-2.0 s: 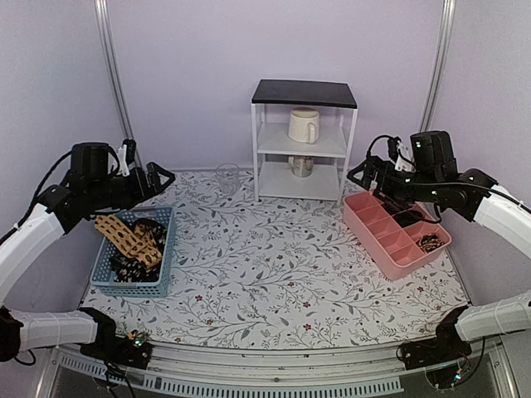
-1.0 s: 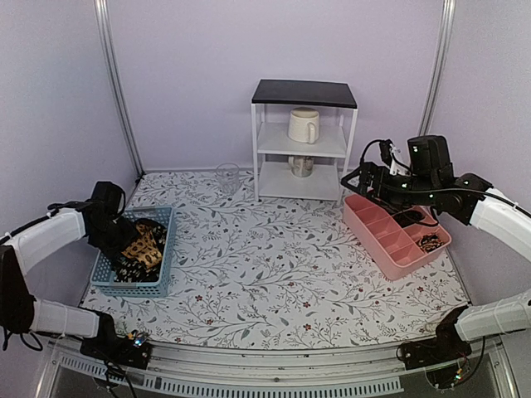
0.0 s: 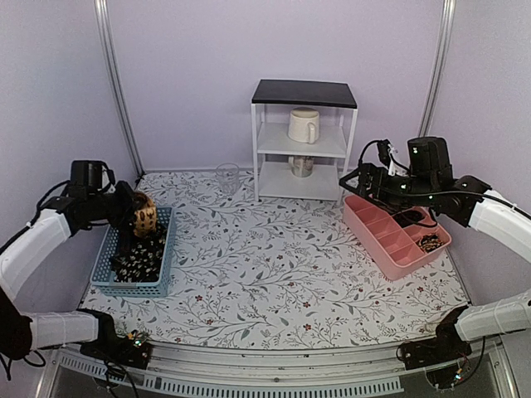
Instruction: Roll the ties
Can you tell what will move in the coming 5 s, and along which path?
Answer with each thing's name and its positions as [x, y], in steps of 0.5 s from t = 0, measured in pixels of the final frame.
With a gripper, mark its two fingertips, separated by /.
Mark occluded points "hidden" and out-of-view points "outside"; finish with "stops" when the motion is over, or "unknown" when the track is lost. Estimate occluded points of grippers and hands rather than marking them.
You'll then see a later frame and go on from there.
yellow patterned tie: [143, 217] [174, 197] [221, 188] [288, 218] [310, 254] [310, 254] [310, 254] [310, 255] [306, 258] [302, 261] [300, 262]
robot's left gripper: [143, 203]/[144, 202] [166, 158]/[167, 157] [241, 147]/[241, 146] [300, 162]/[306, 158] [260, 193]/[274, 190] [244, 235]/[257, 234] [245, 250]/[256, 251] [247, 254]/[248, 254] [239, 239]/[240, 239] [212, 229]/[213, 229] [206, 249]/[207, 249]
robot's right gripper: [340, 182]/[363, 195] [336, 177]/[354, 189] [334, 178]/[352, 189] [340, 186]/[357, 196] [344, 213]/[355, 221] [359, 242]/[369, 247] [360, 237]/[371, 241] [328, 227]/[344, 231] [327, 238]/[339, 239] [348, 233]/[351, 234] [339, 219]/[360, 228]

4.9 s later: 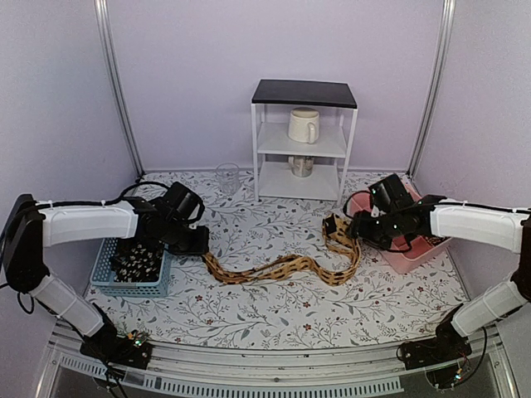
yellow patterned tie: [300, 262] [300, 262] [300, 262] [301, 262] [301, 263] [299, 264] [310, 279] [317, 282] [317, 275] [314, 282] [314, 283]
robot's left gripper: [206, 250]/[207, 250] [208, 250]/[209, 250] [208, 248]/[209, 248] [208, 248]/[209, 248] [208, 248]/[209, 248] [203, 241]/[204, 241] [197, 236]/[198, 236] [194, 240]/[195, 240] [190, 237]/[190, 237] [190, 246]/[200, 245] [199, 238]/[210, 238]
robot's right gripper: [345, 232]/[364, 240] [315, 213]/[340, 215] [317, 223]/[342, 221] [310, 229]/[331, 223] [320, 234]/[328, 230] [341, 199]/[342, 199] [410, 215]/[411, 215] [430, 254]/[430, 255] [441, 252]/[445, 258] [437, 253]/[443, 265] [412, 273]/[412, 273]

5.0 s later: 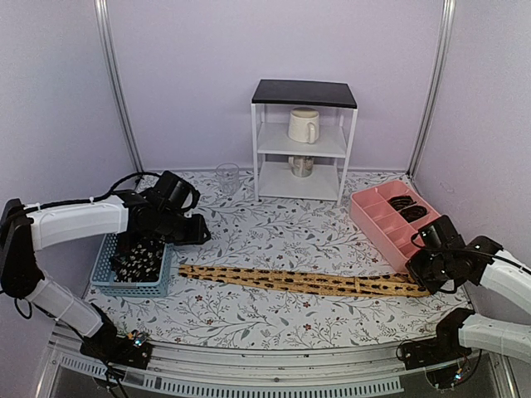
yellow patterned tie: [314, 283] [314, 283] [315, 283] [317, 283] [318, 283] [324, 283] [332, 283] stops
robot's left gripper: [199, 238]/[210, 238] [199, 238]/[210, 238] [201, 240]/[211, 240] [203, 239]/[214, 238] [204, 240]/[215, 240] [204, 241]/[214, 240] [219, 253]/[220, 253] [220, 268]/[221, 268] [214, 277]/[215, 277] [208, 271]/[209, 271] [203, 278]/[203, 278]
robot's right gripper: [412, 273]/[412, 273] [414, 277]/[414, 278] [421, 273]/[422, 274] [429, 260]/[430, 260] [427, 278]/[427, 279] [429, 286]/[429, 287] [442, 278]/[442, 278] [417, 235]/[417, 235] [348, 260]/[348, 260] [323, 280]/[323, 280] [322, 280]/[322, 281]

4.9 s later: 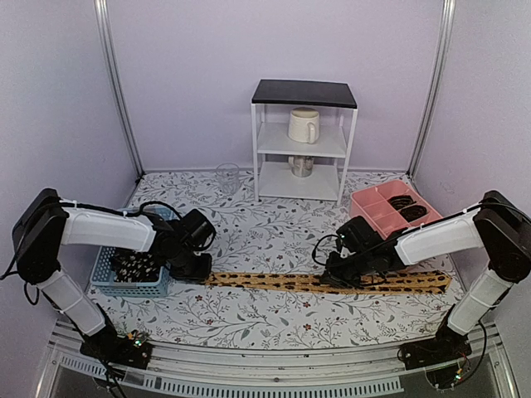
robot's left gripper: [203, 279]/[204, 279] [202, 278]/[202, 278] [200, 271]/[201, 271] [193, 264]/[193, 264] [196, 271]/[197, 271] [198, 276]/[198, 276] [200, 278]/[200, 278] [204, 274]/[205, 274] [200, 264]/[201, 263] [212, 270]/[213, 270] [207, 279]/[207, 279]
robot's right gripper: [321, 280]/[322, 281] [322, 280]/[323, 280] [324, 279]/[325, 280] [290, 257]/[290, 258] [252, 270]/[252, 271] [233, 280]/[234, 280] [229, 279]/[230, 279] [229, 283]/[229, 283] [237, 277]/[247, 276] [242, 284]/[254, 272] [249, 291]/[258, 278]

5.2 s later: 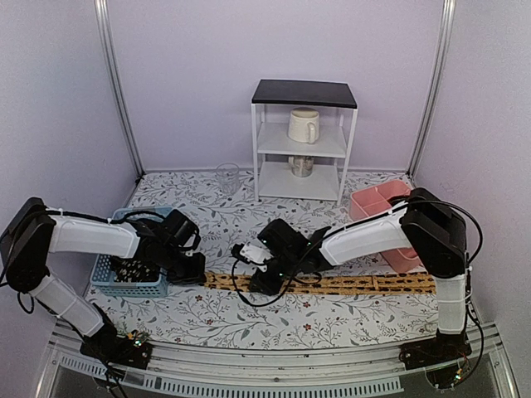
robot's right gripper: [250, 290]/[256, 279] [257, 289]/[259, 284] [259, 290]/[263, 284] [258, 289]/[261, 285] [257, 295]/[263, 289] [256, 288]/[261, 285] [263, 291]/[265, 290] [265, 288]/[266, 288] [255, 287]/[256, 287] [234, 282]/[235, 282] [230, 284]/[231, 284]

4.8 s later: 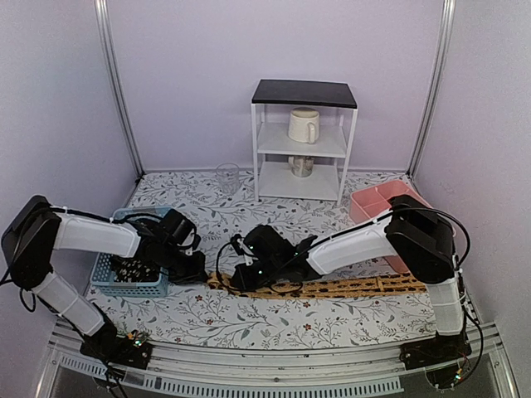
robot's left gripper: [207, 280]/[208, 280] [212, 269]/[212, 269] [200, 278]/[200, 277] [204, 282]/[204, 282] [215, 276]/[215, 276] [217, 278]/[218, 277] [221, 279]/[222, 279] [230, 279]/[231, 279] [234, 281]/[234, 281] stops
robot's right gripper: [231, 284]/[232, 284] [230, 285]/[232, 285] [230, 287]/[231, 287] [230, 287]/[231, 287] [229, 288]/[231, 288] [231, 291]/[234, 290] [236, 287]/[244, 286] [233, 280]/[247, 282] [239, 282]/[252, 283] [244, 286]/[256, 287] [248, 287]/[252, 287]

